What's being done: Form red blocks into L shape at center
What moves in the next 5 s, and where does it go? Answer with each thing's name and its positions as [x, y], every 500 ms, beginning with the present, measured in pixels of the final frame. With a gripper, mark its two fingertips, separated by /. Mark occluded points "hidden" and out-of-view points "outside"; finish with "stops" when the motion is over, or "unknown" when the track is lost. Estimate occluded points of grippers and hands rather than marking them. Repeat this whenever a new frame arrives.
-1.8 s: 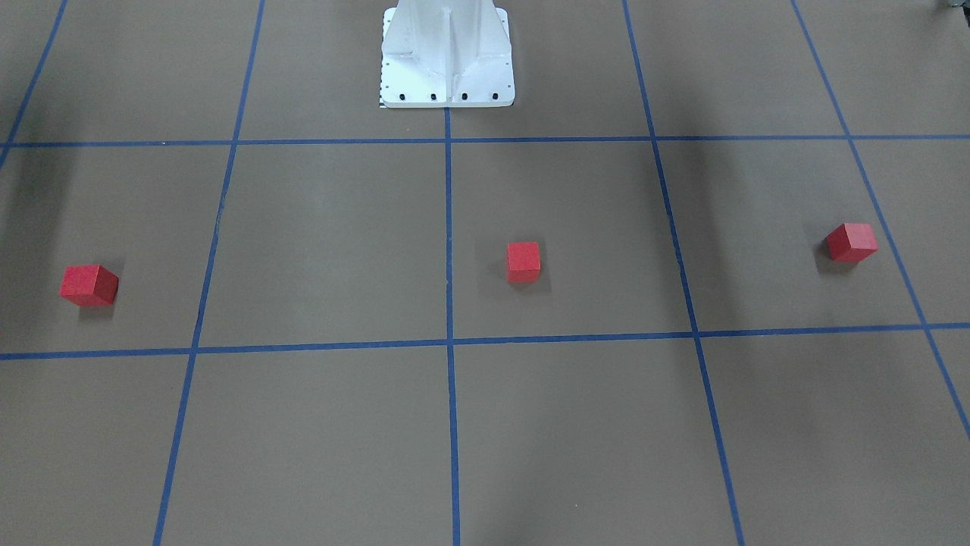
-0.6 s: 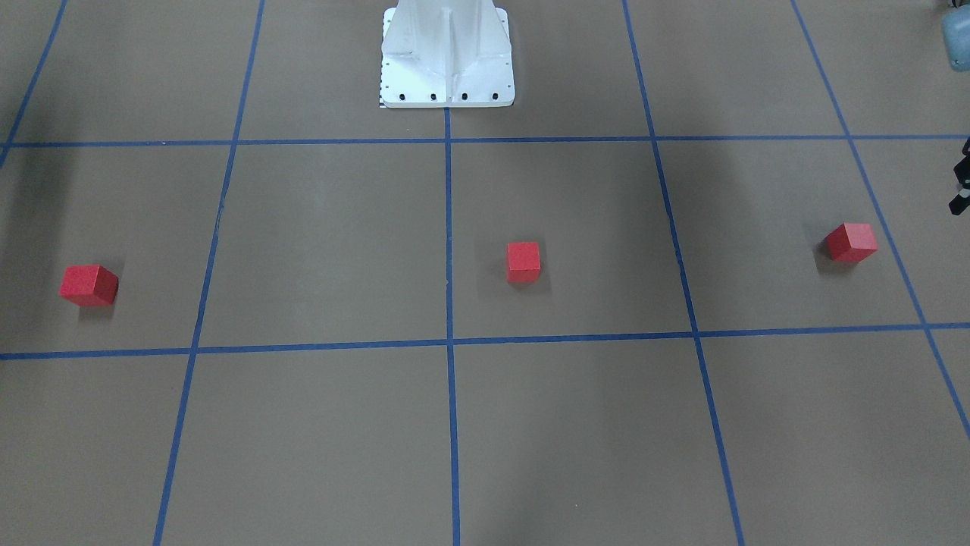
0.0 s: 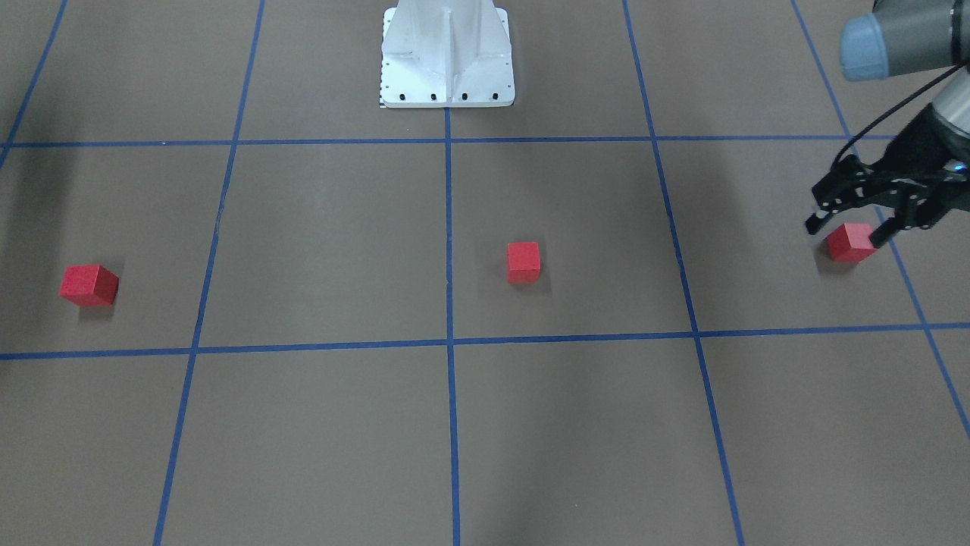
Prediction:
red block: [523, 262] [523, 262] [523, 262] [523, 262] [523, 262] [523, 262] [523, 262] [499, 270] [470, 280] [451, 287] [452, 289]
robot's left gripper: [873, 244]/[812, 231] [720, 246]/[664, 240] [621, 235]/[565, 234] [575, 236]/[519, 237] [556, 254]/[502, 256] [552, 259]/[499, 262] [542, 261]/[494, 264] [529, 265]/[499, 266] [485, 272]/[454, 274] [464, 289]/[433, 292] [468, 293]/[437, 296]

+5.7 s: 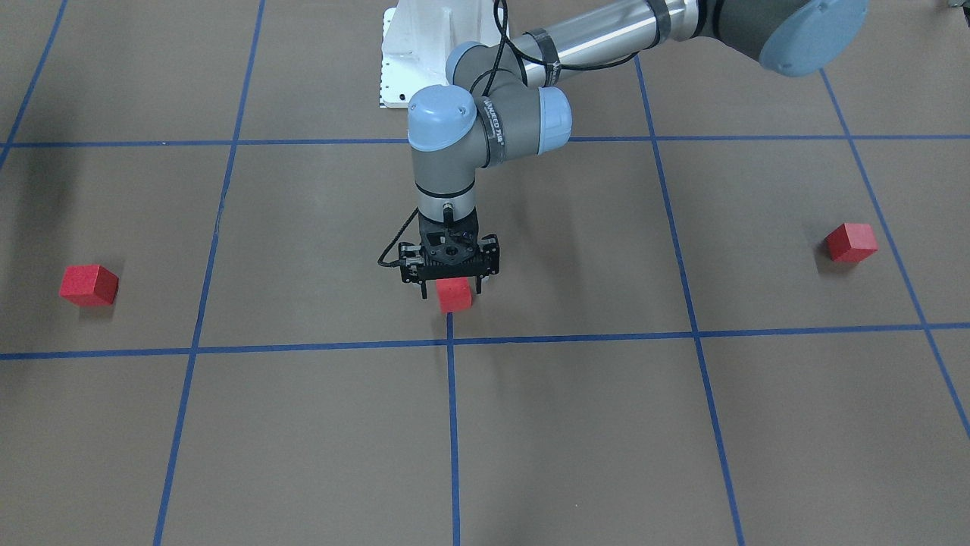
red block: [89, 285] [89, 285] [89, 285] [89, 285] [89, 285] [89, 285] [122, 283] [156, 280] [221, 264] [323, 230] [388, 220]
robot's left gripper: [476, 291]/[427, 295] [499, 288]/[438, 292] [573, 274]/[510, 281] [591, 273]/[531, 281] [594, 274]/[534, 282] [595, 274]/[535, 283] [598, 274]/[539, 283] [640, 263]/[581, 269] [741, 262]/[679, 264] [833, 266]/[765, 265] [856, 266]/[788, 266]
robot's right gripper: outside outside [54, 250]/outside [102, 265]/[44, 272] [105, 275]/[49, 281] [110, 281]/[54, 285] [111, 282]/[68, 287] [138, 277]/[105, 284] [260, 251]/[226, 263] [394, 206]/[364, 219] [468, 212]/[438, 220]

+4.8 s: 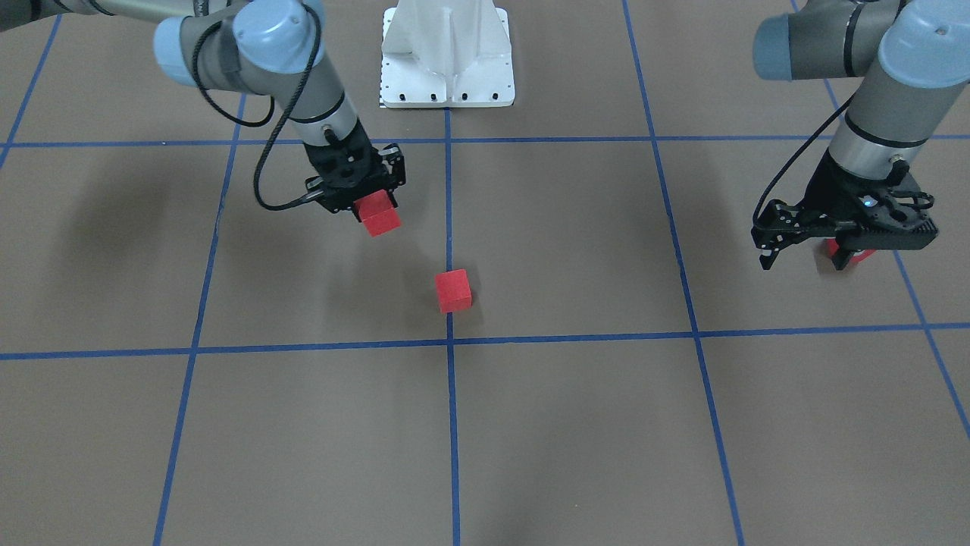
red block: [377, 212] [399, 228] [421, 244] [442, 260] [447, 265] [449, 268] [452, 272] stops
robot's left gripper: [847, 266]/[779, 265] [858, 268]/[791, 267] [859, 269]/[792, 268] [859, 270]/[792, 269] [860, 270]/[793, 269] [861, 270]/[794, 269] [861, 270]/[794, 269] [861, 270]/[794, 270] [861, 270]/[794, 270] [877, 266]/[810, 266] [912, 238]/[851, 234]
robot's right gripper: [441, 203]/[411, 214] [474, 225]/[444, 230] [465, 242]/[435, 246] [458, 255]/[427, 258] [461, 262]/[430, 264] [464, 264]/[434, 267] [466, 269]/[436, 272] [464, 272]/[433, 275] [471, 270]/[426, 274] [473, 275]/[419, 279] [470, 279]/[414, 284]

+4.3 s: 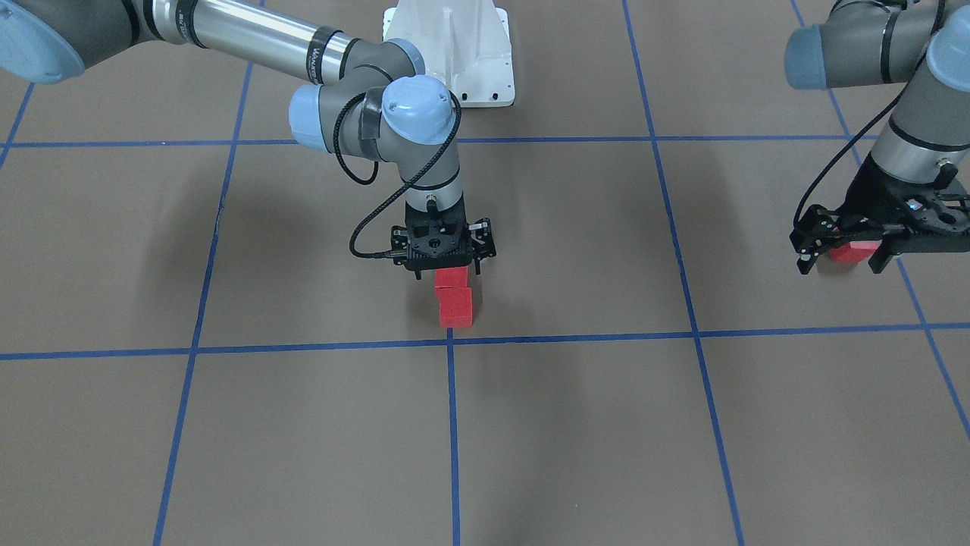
red block: [850, 243] [850, 243] [850, 243] [850, 243] [850, 243] [850, 243] [850, 243] [851, 243] [839, 260] [822, 285] [787, 302]
robot's left gripper: [870, 269]/[803, 269] [903, 249]/[839, 245] [922, 242]/[867, 239] [921, 246]/[873, 246] [903, 244]/[858, 245] [886, 244]/[840, 244] [874, 238]/[828, 237] [876, 238]/[833, 238] [862, 246]/[835, 246] [857, 273]/[829, 275] [799, 297]/[774, 311]
robot's right gripper: [474, 272]/[420, 277] [471, 278]/[417, 282] [461, 280]/[405, 284] [444, 277]/[387, 282] [438, 278]/[380, 283] [432, 279]/[373, 284] [428, 282]/[369, 285] [426, 282]/[367, 286] [420, 285]/[361, 288] [414, 287]/[355, 290] [356, 290]/[295, 296]

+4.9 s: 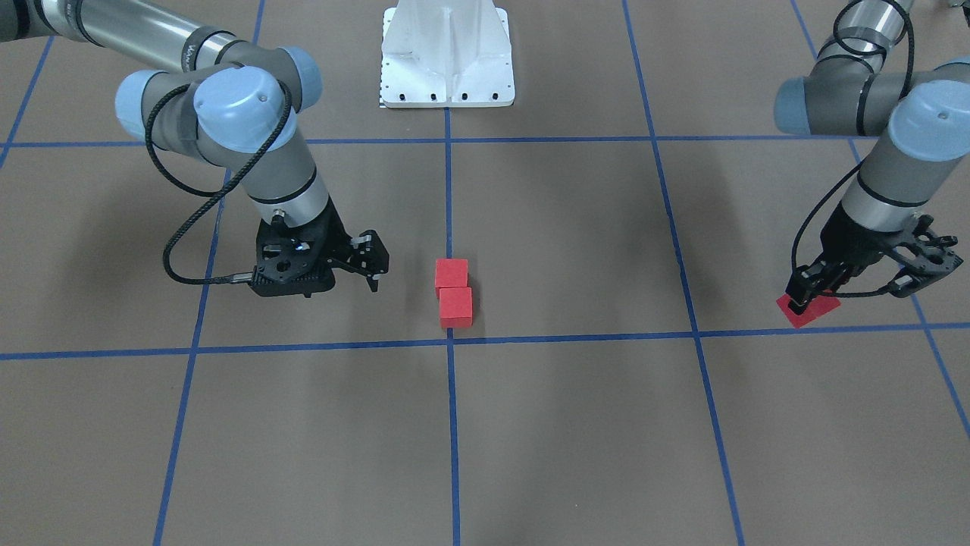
red block: [808, 305] [702, 293] [597, 280] [553, 287] [529, 298] [504, 310] [499, 309] [495, 307] stops
robot's left gripper: [819, 297]/[793, 309] [673, 275]/[655, 298] [585, 260]/[575, 287] [526, 284]/[522, 314] [511, 293]/[510, 323] [505, 299]/[505, 329] [498, 294]/[497, 323] [494, 292]/[492, 321] stops
robot's right gripper: [375, 288]/[315, 293] [262, 289]/[198, 297] [158, 286]/[90, 300] [138, 275]/[72, 291] stops

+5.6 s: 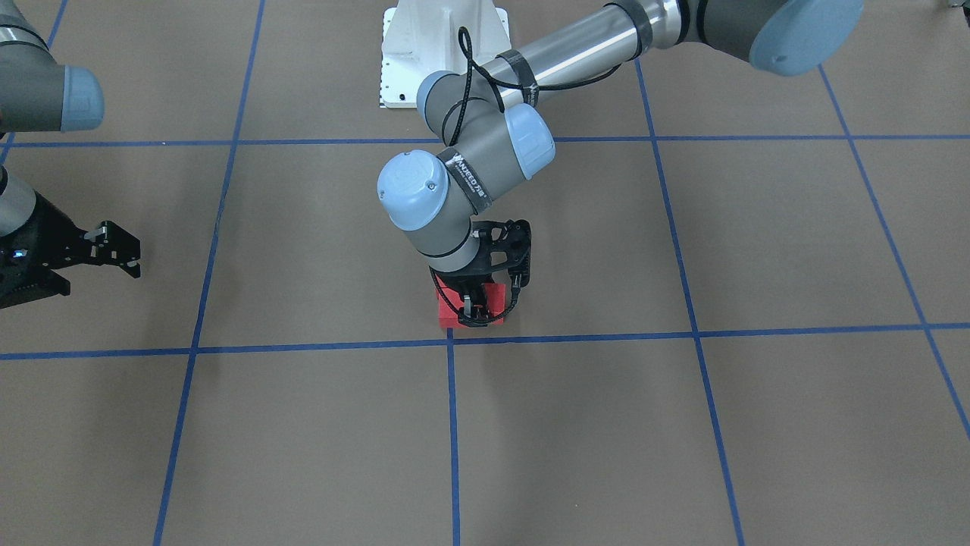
robot's left gripper: [490, 290]/[488, 318] [489, 290]/[487, 318] [487, 289]/[484, 318] [488, 289]/[484, 318] [488, 285]/[484, 321] [490, 277]/[483, 327] [512, 286]/[500, 338] [616, 266]/[586, 309] [768, 237]/[718, 265] [944, 225]/[875, 238] outside
robot's right gripper: [135, 273]/[70, 290] [136, 273]/[71, 289] [136, 272]/[71, 289] [136, 273]/[71, 289] [136, 273]/[71, 290] [137, 274]/[72, 291] [123, 279]/[55, 296] [94, 286]/[23, 301] outside outside outside

